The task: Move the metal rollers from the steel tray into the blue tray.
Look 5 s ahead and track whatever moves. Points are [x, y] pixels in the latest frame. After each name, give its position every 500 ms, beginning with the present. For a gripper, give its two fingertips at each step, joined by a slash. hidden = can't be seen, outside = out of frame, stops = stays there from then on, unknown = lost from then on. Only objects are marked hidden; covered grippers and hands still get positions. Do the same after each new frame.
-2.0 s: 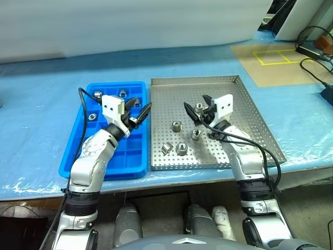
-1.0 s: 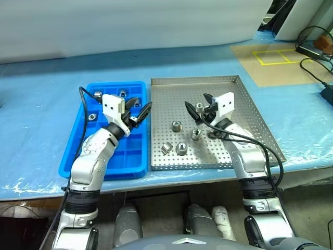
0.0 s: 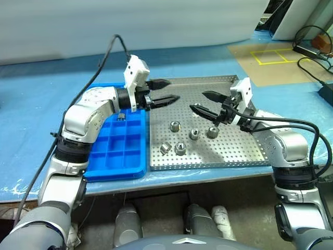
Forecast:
metal roller: [165, 148] [166, 148] [165, 148] [163, 148] [162, 147] [166, 134] [137, 115] [103, 117] [85, 136] [92, 139] hidden
metal roller: [180, 149] [182, 149] [181, 149] [178, 148] [176, 148] [177, 148] [180, 150] [183, 150] [187, 151] [187, 150] [184, 149]
metal roller: [175, 127] [176, 127] [175, 127] [173, 126] [171, 126] [172, 126] [175, 126] [179, 127] stops
metal roller: [195, 134] [196, 134] [195, 134] [192, 134] [190, 133] [191, 133] [195, 134] [199, 135] stops
left gripper: [171, 83]/[180, 97] [174, 123]/[172, 142] [168, 138]/[163, 154] [168, 142]/[163, 156] [166, 143]/[163, 155] [171, 129]/[168, 142] [140, 109]/[142, 121] [105, 111]/[112, 120] [85, 129]/[95, 137] [103, 120]/[115, 134] [161, 112]/[167, 129]
right gripper: [202, 93]/[189, 106] [205, 100]/[194, 115] [208, 104]/[195, 118] [210, 104]/[196, 117] [211, 103]/[197, 116] [204, 108]/[192, 122] [171, 107]/[164, 125] [146, 106]/[143, 126] [138, 106]/[137, 127] [151, 105]/[148, 125] [199, 102]/[190, 117]

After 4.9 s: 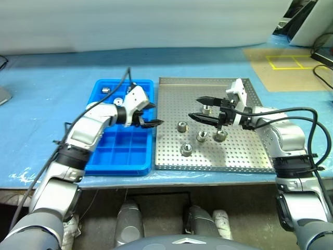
metal roller: hidden [82, 146] [81, 147] [81, 147] [83, 145] [89, 141] [95, 137] hidden hidden hidden hidden
metal roller: [186, 149] [179, 148] [177, 148] [178, 141] [174, 122] [122, 115] [110, 112] [114, 119] [112, 122] [112, 124] [108, 126]
metal roller: [183, 127] [174, 126] hidden hidden hidden [180, 127] [185, 127] [184, 127] [184, 127] [182, 126] [177, 126]
metal roller: [202, 136] [193, 134] [192, 134] [192, 134] [195, 134] [200, 136] [205, 137] [204, 137] [204, 136] [201, 136] [197, 135]
metal roller: [221, 136] [210, 132] [209, 132] [209, 132] [213, 133] [216, 135] hidden [222, 136] [222, 136] [219, 135] [215, 133]
left gripper: [156, 106]/[164, 122] [179, 134]/[176, 151] [182, 141]/[180, 159] [183, 136]/[184, 148] [180, 118]/[183, 129] [126, 110]/[132, 118] [112, 106]/[120, 114] [115, 113]/[123, 121] [114, 113]/[124, 123] [130, 112]/[141, 125] [159, 113]/[166, 129]
right gripper: [196, 99]/[188, 115] [208, 110]/[197, 124] [212, 112]/[199, 126] [204, 111]/[192, 124] [182, 106]/[175, 122] [150, 102]/[146, 120] [138, 99]/[134, 119] [162, 104]/[157, 123] [169, 106]/[163, 124] [181, 107]/[173, 124] [202, 109]/[191, 125]

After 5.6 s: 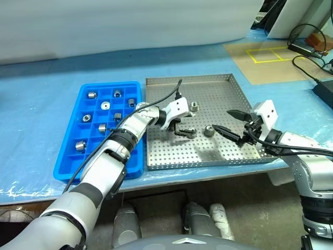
metal roller: [81, 146] [81, 146] [82, 145] [81, 146] [83, 145] [89, 141] [95, 137] [97, 135] [97, 135] hidden hidden
metal roller: [102, 128] hidden hidden [102, 128] [105, 127] [111, 125] [117, 122] [119, 121] [120, 121] hidden hidden
metal roller: [172, 126] [172, 126] [173, 126] [173, 126] [161, 128] [132, 134] [104, 140] [103, 145] [109, 155] [104, 154] hidden
metal roller: [191, 133] [193, 133] [194, 134] [193, 134] [195, 134] [200, 136] [205, 137] [207, 137] [208, 137] [202, 136] [199, 134]
metal roller: [209, 131] [210, 131] [211, 132] [210, 132] [212, 133] [218, 135] [223, 138] [225, 138] [225, 139] [221, 136] [217, 134]
left gripper: [195, 115]/[196, 132] [174, 106]/[178, 122] [174, 113]/[178, 128] [174, 119]/[176, 132] [162, 124]/[165, 135] [133, 130]/[139, 140] [103, 136]/[112, 146] [102, 140]/[112, 150] [107, 128]/[120, 142] [156, 115]/[165, 130] [172, 119]/[180, 135]
right gripper: [227, 111]/[212, 125] [225, 111]/[210, 125] [223, 110]/[209, 124] [222, 110]/[208, 124] [209, 110]/[197, 126] [180, 109]/[174, 128] [151, 108]/[150, 129] [146, 109]/[147, 131] [152, 108]/[152, 129] [193, 115]/[187, 132] [200, 124]/[191, 139]

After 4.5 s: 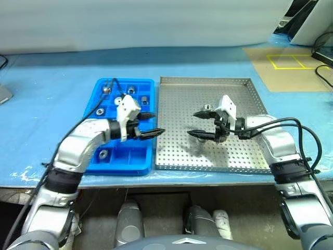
metal roller: [104, 154] hidden hidden hidden hidden hidden hidden hidden [95, 162] [98, 159] [99, 158]
metal roller: [202, 136] [199, 134] [198, 134] [198, 127] [204, 126] [206, 125] [206, 124] [205, 123] [205, 122] hidden hidden
metal roller: [221, 136] [217, 134] [216, 135] [213, 135] [219, 132] [227, 132] [231, 132] [235, 130] [202, 105] [168, 101] [146, 108]
left gripper: [156, 115]/[165, 130] [172, 119]/[180, 135] [171, 119]/[178, 135] [170, 122]/[177, 138] [169, 123]/[176, 139] [169, 123]/[176, 139] [168, 122]/[175, 137] [165, 120]/[172, 136] [139, 109]/[148, 123] [98, 112]/[111, 125] [94, 114]/[107, 127]
right gripper: [193, 115]/[187, 132] [200, 124]/[191, 139] [201, 124]/[193, 139] [202, 121]/[194, 131] [206, 121]/[200, 131] [213, 122]/[207, 130] [214, 124]/[211, 129] [214, 124]/[211, 131] [181, 100]/[178, 107] [150, 95]/[147, 103] [129, 101]/[126, 109]

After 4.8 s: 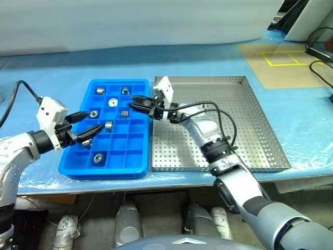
metal roller: [148, 104] [142, 115] [145, 116] [145, 104] [146, 100] [148, 103] [150, 105] [147, 107] [150, 105] [154, 105] [158, 96]
left gripper: [91, 113]/[104, 126] [98, 115]/[111, 128] [108, 115]/[121, 127] [116, 117]/[128, 129] [133, 114]/[143, 127] [143, 105]/[155, 118] [151, 103]/[162, 116] [151, 106]/[162, 121] [145, 94]/[157, 110] [146, 92]/[158, 109] [148, 92]/[160, 107]
right gripper: [131, 97]/[129, 105] [126, 107]/[121, 117] [130, 107]/[124, 116] [133, 89]/[123, 96] [132, 82]/[123, 86] [130, 87]/[125, 88] [130, 89]/[125, 90] [127, 92]/[122, 92] [131, 91]/[127, 91] [135, 92]/[130, 92] [138, 92]/[134, 91]

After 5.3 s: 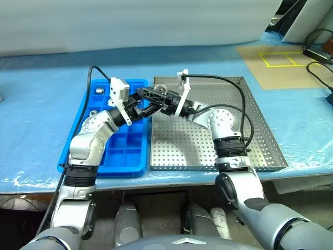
metal roller: [160, 90] [163, 89] [169, 90] [186, 83] [204, 77] [196, 92] [186, 109] [179, 117] stops
left gripper: [149, 91]/[162, 105] [151, 93]/[164, 106] [156, 94]/[170, 109] [154, 103]/[166, 119] [148, 110]/[157, 125] [144, 92]/[152, 102] [157, 99]/[162, 102] [174, 110]/[179, 112] [178, 116]/[182, 117] stops
right gripper: [139, 92]/[136, 90] [142, 91]/[138, 87] [146, 95]/[143, 93] [164, 88]/[162, 81] [184, 81]/[181, 70] [176, 91]/[171, 96] [173, 99]/[167, 120] [164, 103]/[163, 129] [162, 105]/[160, 130] stops

